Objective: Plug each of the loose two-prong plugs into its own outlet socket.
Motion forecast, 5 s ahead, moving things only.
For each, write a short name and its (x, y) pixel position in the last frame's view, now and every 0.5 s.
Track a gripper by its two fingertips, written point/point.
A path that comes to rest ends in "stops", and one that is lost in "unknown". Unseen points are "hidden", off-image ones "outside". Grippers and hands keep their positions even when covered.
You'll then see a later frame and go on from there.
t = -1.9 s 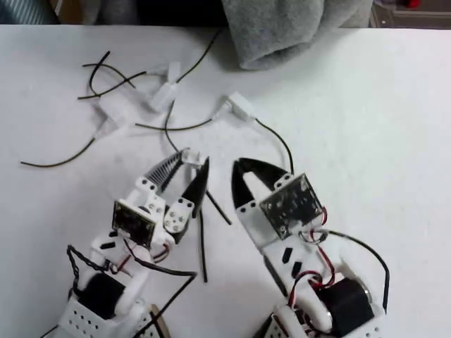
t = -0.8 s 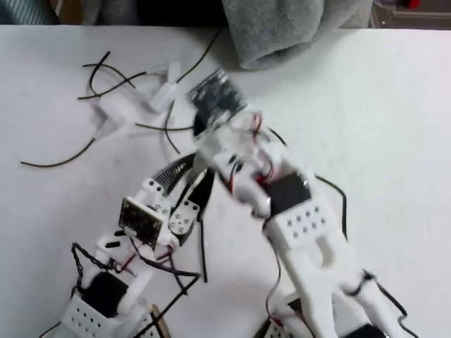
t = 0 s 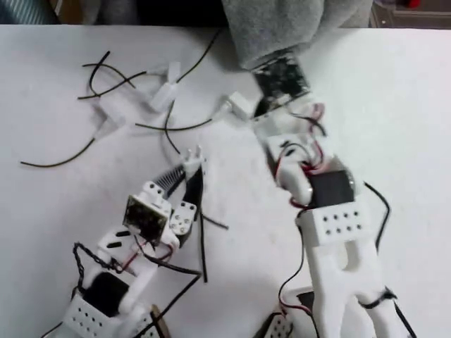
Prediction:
white two-prong plug with black cord: (195, 189) (211, 227) (205, 228) (188, 233) (187, 233) (187, 233) (187, 233) (187, 233) (187, 233) (191, 232) (192, 232)
left gripper: (186, 164)/(201, 164) (219, 207)/(228, 217) (195, 215)/(211, 224) (139, 215)/(181, 231) (120, 205)/(161, 232) (126, 198)/(164, 225) (148, 195)/(182, 212) (169, 192)/(197, 200) (174, 195)/(198, 199) stops
right gripper: (258, 104)/(263, 99) (335, 154)/(340, 151) (326, 203)/(331, 201) (323, 206)/(327, 204) (318, 207)/(323, 205) stops

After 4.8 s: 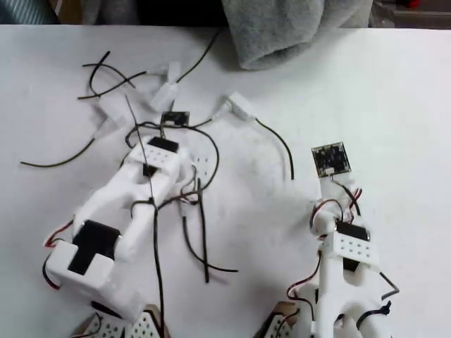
white two-prong plug with black cord: (192, 232) (192, 232) (190, 232) (178, 199) (167, 166) (155, 134) (168, 142) (181, 150) (179, 161) (168, 173) (157, 184)
left gripper: (175, 198)/(197, 199) (177, 199)/(196, 201) (180, 199)/(194, 202) (166, 168)/(182, 169) (152, 136)/(170, 135) (138, 104)/(159, 101) (147, 115)/(169, 115) (156, 127)/(179, 128) (159, 132)/(183, 134) stops
right gripper: (316, 207)/(321, 205) (316, 207)/(321, 205) (316, 207)/(321, 205) (316, 207)/(321, 205) (316, 207)/(321, 205) (316, 207)/(321, 205) (288, 173)/(293, 169) (260, 139)/(265, 133) (229, 124)/(235, 115) (196, 123)/(204, 110) (163, 121)/(173, 104)

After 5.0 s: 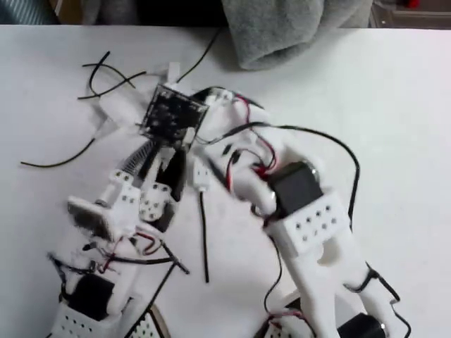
white two-prong plug with black cord: (157, 184) (157, 185) (160, 184) (161, 181) (155, 176) (152, 168) (164, 153) (189, 132) (211, 141) (210, 141) (206, 139)
left gripper: (159, 135)/(183, 137) (160, 132)/(183, 136) (163, 136)/(186, 141) (165, 137)/(187, 142) (157, 130)/(178, 133) (155, 125)/(176, 127) (172, 123)/(192, 123) (191, 133)/(206, 135) (203, 149)/(216, 153) (198, 157)/(211, 162) (193, 156)/(206, 161)
right gripper: (163, 121)/(173, 104) (152, 125)/(161, 110) (143, 120)/(149, 109) (157, 106)/(166, 93) (220, 108)/(229, 97) (288, 150)/(294, 144) (293, 196)/(298, 193) (293, 201)/(298, 198) stops

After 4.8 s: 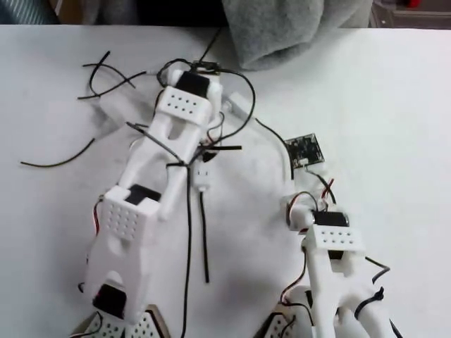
white two-prong plug with black cord: (206, 139) (206, 139) (198, 163) (190, 186) (182, 210) (137, 210) (128, 210) (127, 209) (132, 207) (150, 205) (168, 202)
left gripper: (193, 156)/(206, 161) (193, 156)/(206, 161) (187, 161)/(199, 166) (180, 166)/(193, 171) (173, 171)/(186, 175) (126, 178)/(140, 181) (117, 177)/(134, 179) (117, 176)/(134, 177) (123, 174)/(140, 176) (139, 171)/(157, 176) (155, 169)/(175, 175)

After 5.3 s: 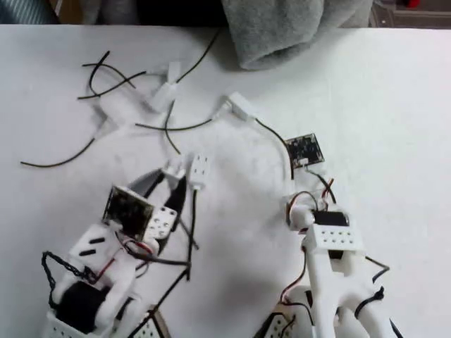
white two-prong plug with black cord: (178, 201) (206, 208) (202, 209) (191, 208) (182, 208) (181, 208) (178, 208) (180, 205) (200, 200) (202, 192) (185, 183)
left gripper: (164, 168)/(185, 175) (193, 173)/(214, 182) (193, 173)/(214, 183) (194, 172)/(214, 182) (195, 172)/(214, 182) (195, 173)/(213, 182) (193, 176)/(210, 184) (190, 176)/(205, 183) (197, 173)/(216, 184) (184, 174)/(207, 185) (154, 179)/(180, 187)
right gripper: (292, 201)/(297, 198) (259, 127)/(264, 123) (182, 180)/(186, 175) (206, 153)/(210, 147) (213, 136)/(218, 130) (169, 154)/(175, 148) (189, 140)/(194, 135) (198, 122)/(203, 117) (243, 100)/(248, 96) (277, 106)/(283, 102) (288, 133)/(294, 128)

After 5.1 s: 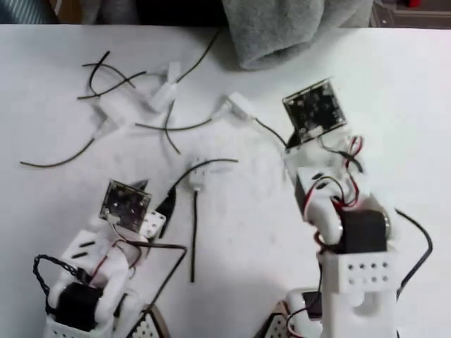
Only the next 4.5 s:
white two-prong plug with black cord: (182, 182) (182, 182) (182, 182) (182, 182) (182, 182) (182, 182) (182, 180) (186, 131) (161, 102) (118, 102)
left gripper: (148, 180)/(175, 187) (146, 192)/(175, 200) (140, 206)/(166, 215) (140, 209)/(165, 219) (141, 209)/(161, 219) (144, 208)/(159, 218) (142, 204)/(155, 212) (158, 167)/(175, 171) (153, 135)/(173, 136) (132, 121)/(154, 118)
right gripper: (290, 138)/(296, 133) (286, 177)/(292, 172) (284, 200)/(290, 196) stops

